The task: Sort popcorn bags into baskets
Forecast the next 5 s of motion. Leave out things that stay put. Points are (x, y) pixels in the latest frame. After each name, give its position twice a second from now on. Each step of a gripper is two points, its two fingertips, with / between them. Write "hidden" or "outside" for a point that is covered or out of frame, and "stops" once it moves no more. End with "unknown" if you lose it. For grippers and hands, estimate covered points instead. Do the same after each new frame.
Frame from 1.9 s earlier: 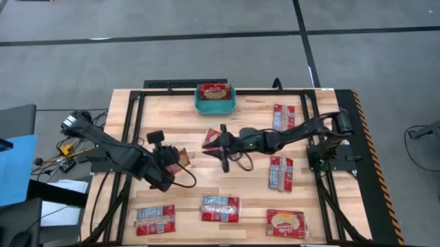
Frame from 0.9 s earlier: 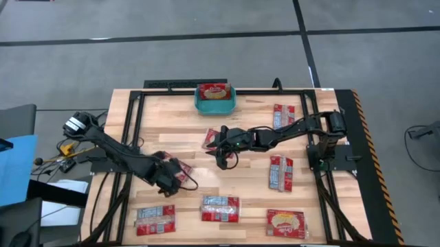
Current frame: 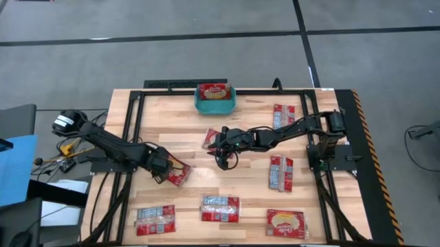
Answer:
red popcorn bag: (173, 169) (180, 170) (186, 165) (188, 165) (188, 164) (187, 163) (188, 165) (190, 166) (190, 164) (191, 161) (192, 157)
robot's left gripper: (155, 165)/(158, 169) (170, 159)/(170, 159) (183, 153)/(183, 153) (186, 152)/(186, 152) (188, 151)/(188, 151) (178, 141)/(180, 148) (178, 153)/(181, 166) (183, 166)/(183, 167) (176, 156)/(176, 156) (178, 156)/(178, 157) (182, 156)/(181, 158)
robot's right gripper: (208, 153)/(209, 147) (204, 155)/(203, 150) (195, 156)/(193, 145) (192, 159)/(191, 152) (193, 156)/(193, 155) (195, 155)/(195, 155) (195, 162)/(195, 162) (195, 161)/(195, 161) (198, 165)/(198, 157) (192, 162)/(191, 152) (193, 156)/(193, 155)

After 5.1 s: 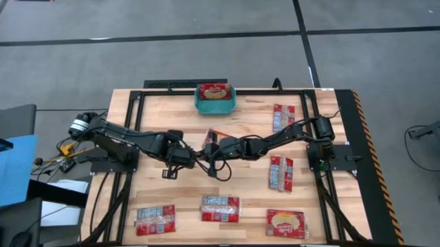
red popcorn bag: (192, 156) (193, 151) (194, 146) (199, 130) (210, 102) (212, 95) (213, 92) (214, 93) (214, 97) (214, 102) (214, 102)
robot's left gripper: (179, 155)/(179, 157) (174, 145)/(174, 154) (184, 152)/(184, 153) (187, 122)/(187, 122) (200, 97)/(200, 97) (207, 90)/(207, 90) (206, 91)/(207, 92) (207, 90)/(207, 92) (201, 82)/(203, 88) (200, 77)/(203, 85) (192, 110)/(195, 117)
robot's right gripper: (194, 156)/(194, 155) (202, 155)/(202, 154) (204, 153)/(204, 153) (218, 137)/(224, 128) (232, 130)/(239, 122) (235, 131)/(242, 125) (236, 131)/(242, 124) (236, 131)/(242, 124) (236, 131)/(242, 125) (236, 129)/(241, 124) (231, 137)/(233, 135)

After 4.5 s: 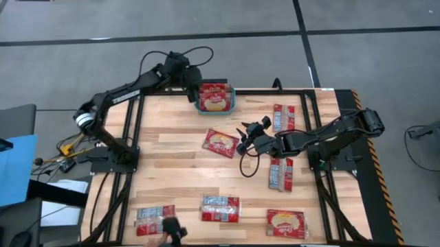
red popcorn bag: (221, 143) (221, 143) (221, 143) (221, 143) (221, 143) (222, 143) (223, 144) (230, 145) (224, 155) (217, 159) (214, 161)
robot's left gripper: (200, 76)/(203, 84) (193, 107)/(196, 114) (185, 144)/(188, 151) (185, 142)/(189, 148) (187, 138)/(191, 144) (195, 135)/(199, 142) (202, 139)/(207, 143) (210, 147)/(210, 148) (211, 148)/(211, 148) (208, 147)/(208, 147) (207, 148)/(207, 148)
robot's right gripper: (236, 129)/(242, 124) (232, 136)/(234, 133) (227, 145)/(228, 143) (232, 154)/(236, 147) (273, 138)/(278, 133) (253, 146)/(257, 141) (255, 151)/(259, 146) (255, 150)/(259, 145) (237, 143)/(241, 137) (216, 147)/(219, 137) (215, 154)/(217, 147)

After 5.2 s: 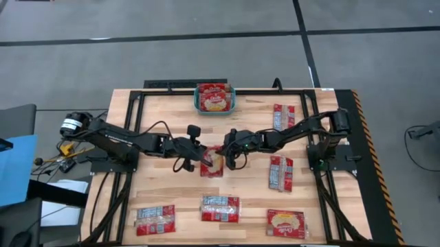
red popcorn bag: (212, 161) (211, 149) (216, 130) (215, 133) (214, 134) (212, 135) (210, 140) (206, 138) (207, 140) (205, 129) (216, 104)
robot's left gripper: (208, 147)/(208, 147) (195, 128)/(196, 129) (191, 134)/(196, 141) (200, 137)/(203, 147) (201, 139)/(202, 142) (198, 138)/(198, 138) (195, 140)/(195, 140) (191, 140)/(191, 140) (193, 141)/(193, 141) (193, 132)/(193, 132) (192, 128)/(193, 131)
robot's right gripper: (216, 153)/(216, 151) (217, 142)/(217, 142) (228, 128)/(229, 128) (227, 133)/(227, 132) (226, 136)/(226, 135) (224, 138)/(227, 130) (228, 138)/(230, 127) (216, 142)/(216, 129) (210, 146)/(210, 134) (209, 126)/(209, 124) (218, 99)/(218, 98)

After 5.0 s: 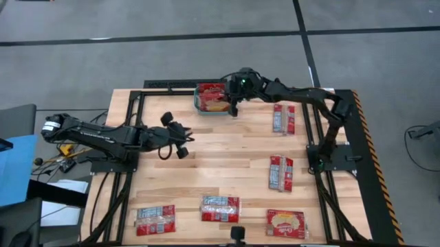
robot's left gripper: (192, 128)/(193, 131) (196, 131)/(198, 134) (197, 124)/(199, 127) (199, 123)/(200, 126) (197, 124)/(198, 127) (188, 127)/(190, 129) (182, 140)/(183, 143) (177, 149)/(178, 152) (177, 152)/(178, 155) (170, 200)/(170, 203) (161, 226)/(161, 235)
robot's right gripper: (218, 99)/(218, 98) (215, 100)/(215, 99) (216, 103)/(216, 102) (217, 106)/(218, 101) (218, 92)/(222, 84) (226, 108)/(228, 102) (229, 134)/(231, 129) (224, 146)/(226, 141) (234, 145)/(237, 140) (236, 139)/(239, 135) (231, 139)/(234, 135)

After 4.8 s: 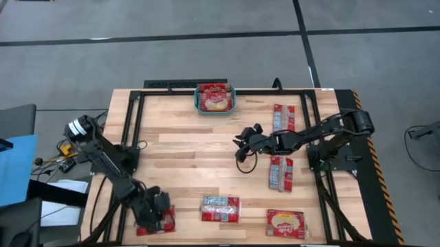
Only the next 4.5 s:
red popcorn bag: (155, 220) (155, 220) (158, 204) (159, 191) (160, 179) (161, 171) (162, 168) (164, 166) (169, 169) (172, 165)
robot's left gripper: (165, 214)/(165, 220) (158, 223)/(157, 234) (158, 208)/(158, 209) (162, 170)/(162, 170) (157, 179)/(158, 184) (148, 181)/(148, 192) (147, 175)/(147, 180) (147, 174)/(147, 174) (154, 170)/(154, 170) (156, 164)/(156, 164)
robot's right gripper: (233, 141)/(235, 137) (227, 137)/(230, 133) (227, 138)/(230, 134) (219, 146)/(221, 142) (216, 149)/(217, 144) (212, 146)/(213, 141) (211, 146)/(213, 141) (212, 146)/(213, 141) (209, 155)/(210, 148) (180, 164)/(179, 152)

